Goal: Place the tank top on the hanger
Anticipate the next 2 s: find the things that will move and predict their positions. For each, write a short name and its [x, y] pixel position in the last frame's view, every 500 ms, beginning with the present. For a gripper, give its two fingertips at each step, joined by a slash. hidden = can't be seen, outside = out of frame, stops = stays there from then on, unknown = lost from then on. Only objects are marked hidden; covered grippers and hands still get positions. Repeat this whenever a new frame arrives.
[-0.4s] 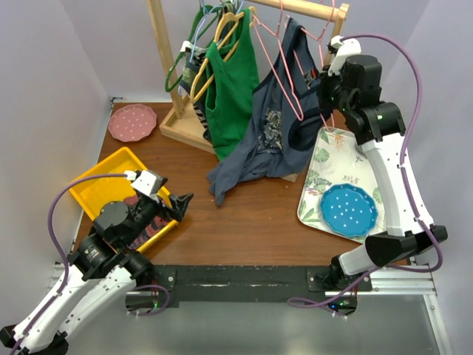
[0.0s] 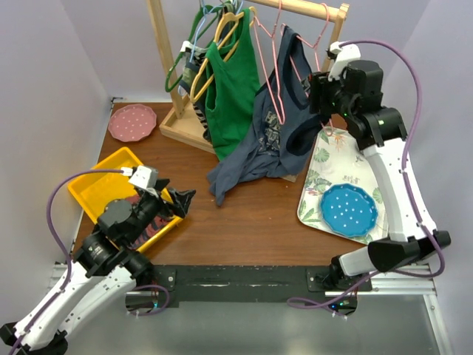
robot's left gripper: [169, 180]/[194, 189] [157, 187]/[181, 180] [143, 215]/[159, 200] [141, 208]/[162, 190] [157, 167]/[181, 167]
robot's right gripper: [310, 97]/[331, 93] [319, 138]/[349, 111] [298, 197]/[309, 165] [297, 197]/[309, 167] [317, 139]/[349, 124]

